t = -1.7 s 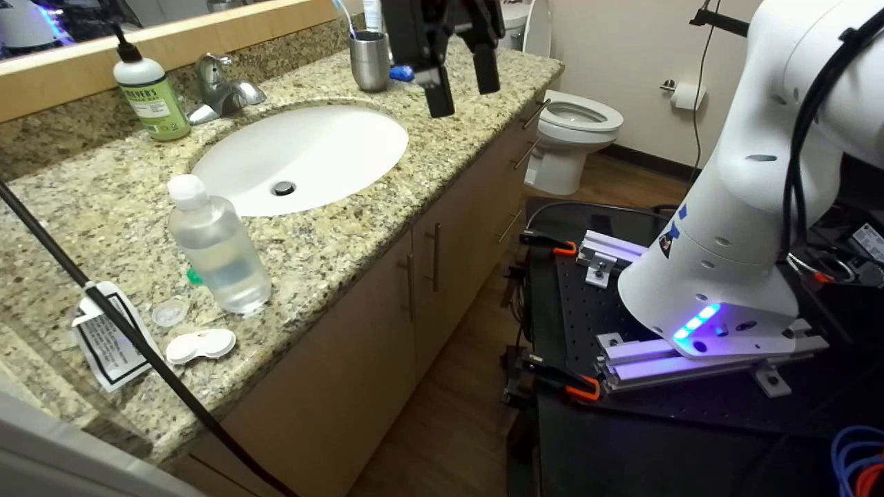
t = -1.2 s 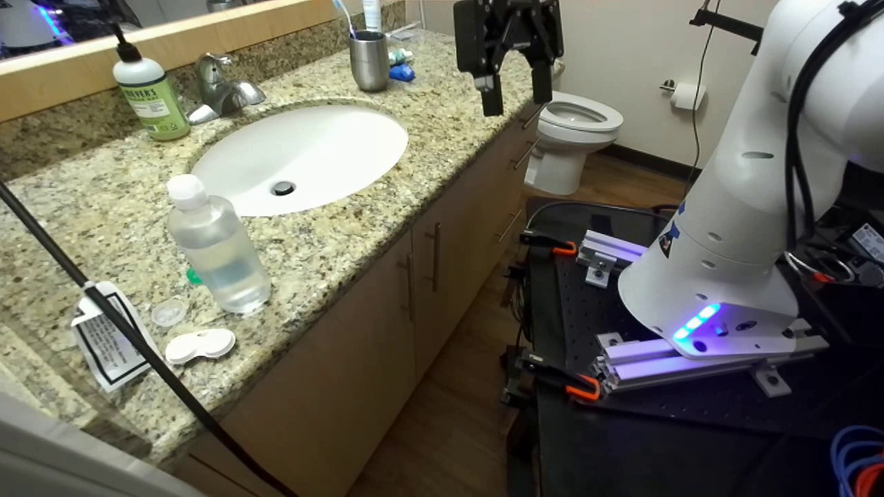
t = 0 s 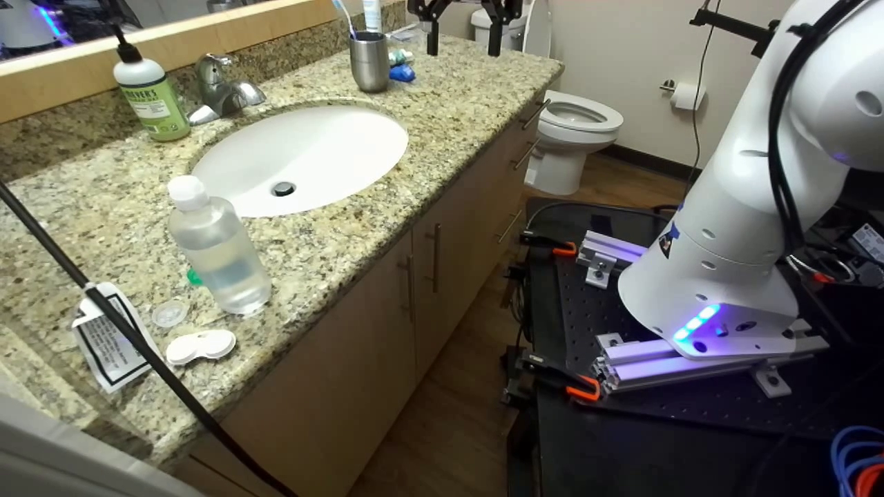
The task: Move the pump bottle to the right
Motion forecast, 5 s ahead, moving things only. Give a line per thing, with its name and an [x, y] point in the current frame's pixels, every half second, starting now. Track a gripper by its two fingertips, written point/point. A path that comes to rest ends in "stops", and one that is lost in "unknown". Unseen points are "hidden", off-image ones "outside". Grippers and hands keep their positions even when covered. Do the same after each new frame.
black two-finger gripper: [432, 54]/[493, 55] [408, 44]/[470, 53] [372, 22]/[431, 20] outside outside outside outside outside outside outside outside

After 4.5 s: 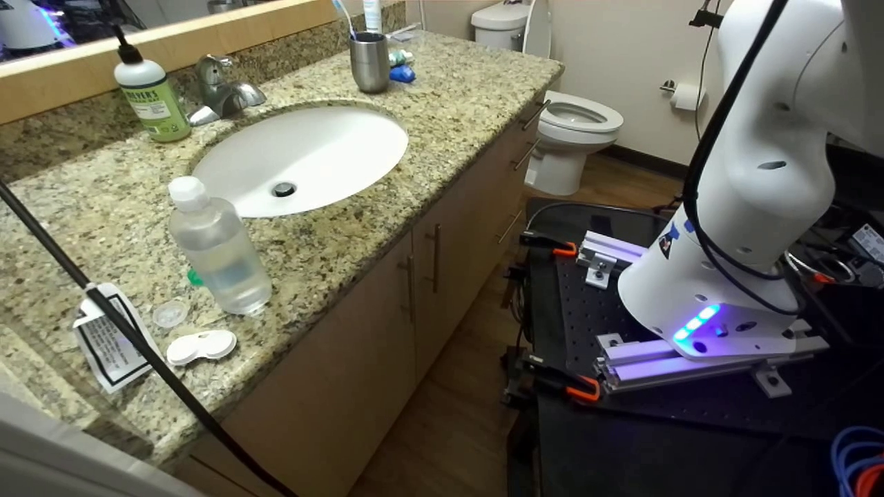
green-labelled pump soap bottle: [149, 94] [149, 94] [149, 94] [149, 94] [149, 94] [148, 93] [133, 73] [117, 54] [108, 43] hidden hidden
black two-finger gripper: outside outside [122, 54]/[179, 33] [119, 65]/[178, 45] [122, 72]/[177, 54] [123, 72]/[167, 58] [108, 52]/[150, 38] [92, 31]/[132, 19] [83, 19]/[122, 7] outside outside

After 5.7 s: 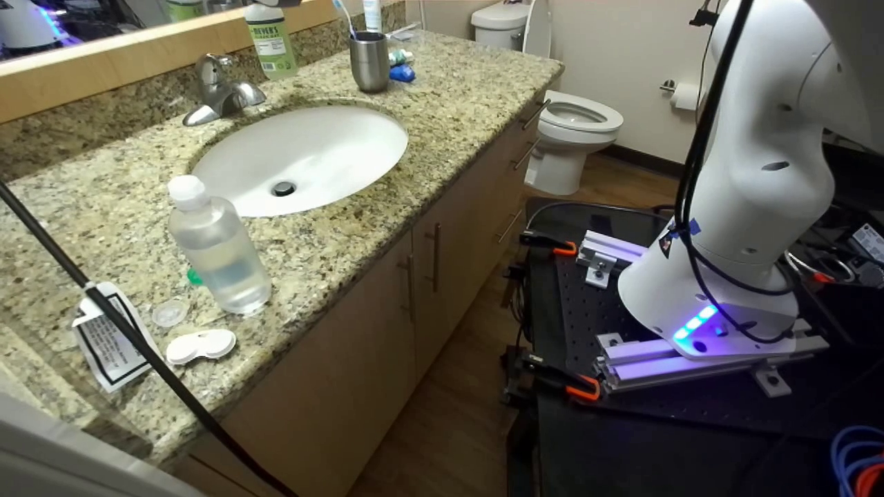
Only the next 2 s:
green-labelled pump soap bottle: [269, 36] hidden hidden hidden [291, 46]
black two-finger gripper: [250, 14]/[279, 7] [263, 26]/[292, 17] [272, 35]/[302, 25] [262, 29]/[299, 16] [251, 22]/[296, 7]

